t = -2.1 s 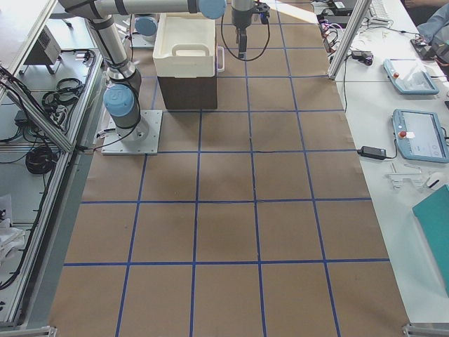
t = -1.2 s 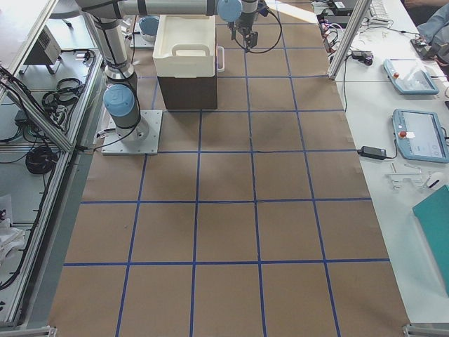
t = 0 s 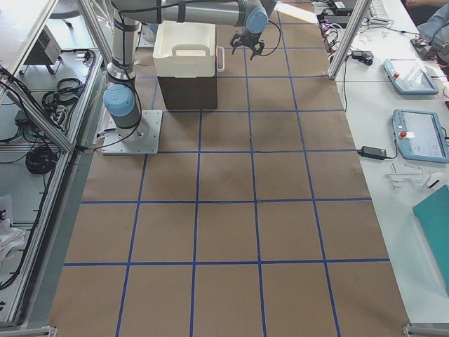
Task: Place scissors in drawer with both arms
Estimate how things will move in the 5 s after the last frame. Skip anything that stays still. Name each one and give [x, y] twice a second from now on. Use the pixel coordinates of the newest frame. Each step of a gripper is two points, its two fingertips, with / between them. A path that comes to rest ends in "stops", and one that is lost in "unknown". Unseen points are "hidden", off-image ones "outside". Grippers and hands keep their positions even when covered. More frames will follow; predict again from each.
wooden drawer with white handle: [199, 63] [199, 63] [199, 63] [199, 63] [199, 63] [201, 63] [207, 63] [213, 63] [219, 62] [225, 62] [228, 62]
robot's left gripper: outside [264, 7]/[251, 6] [264, 11]/[252, 10] [264, 13]/[252, 12] [262, 14]/[254, 13] [260, 13]/[256, 12] [263, 7]/[258, 7] [262, 0]/outside outside [261, 2]/[256, 2] [260, 6]/[254, 5]
robot's right gripper: [233, 54]/[250, 60] [228, 55]/[244, 60] [226, 57]/[239, 61] [223, 58]/[236, 63] [221, 59]/[234, 63] [220, 61]/[232, 65] [224, 65]/[229, 66] [231, 65]/[235, 66] [240, 65]/[244, 66] [246, 67]/[253, 68] [249, 66]/[259, 67]

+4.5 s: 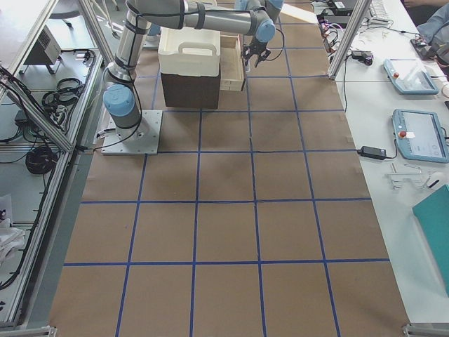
orange-handled scissors: hidden hidden hidden hidden hidden hidden hidden [239, 28] [235, 35] [232, 43] [231, 49]
wooden drawer with white handle: [225, 62] [228, 62] [232, 62] [235, 63] stops
robot's left gripper: [261, 2]/[256, 2] [260, 6]/[254, 5] [258, 7]/[252, 7] [257, 8]/[251, 7] [256, 8]/[251, 7] [255, 7]/[250, 7] [251, 13]/[245, 13] [244, 28]/[237, 28] [238, 39]/[232, 38] [237, 46]/[231, 44] [235, 51]/[229, 49]
robot's right gripper: [247, 67]/[254, 68] [250, 66]/[259, 67] [254, 64]/[265, 65] [257, 64]/[270, 65] [258, 63]/[272, 64] [261, 54]/[279, 55] [259, 44]/[279, 47] [250, 39]/[265, 49] [247, 32]/[253, 45] [245, 30]/[248, 44] [244, 32]/[246, 45]

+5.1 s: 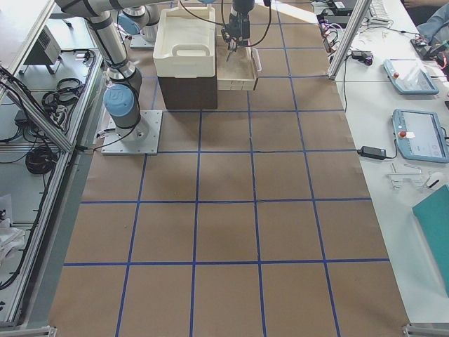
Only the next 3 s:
robot's left gripper: [235, 52]/[229, 50] [235, 53]/[226, 52] [241, 46]/[225, 44] [246, 25]/[232, 29] [251, 2]/[243, 9] outside outside

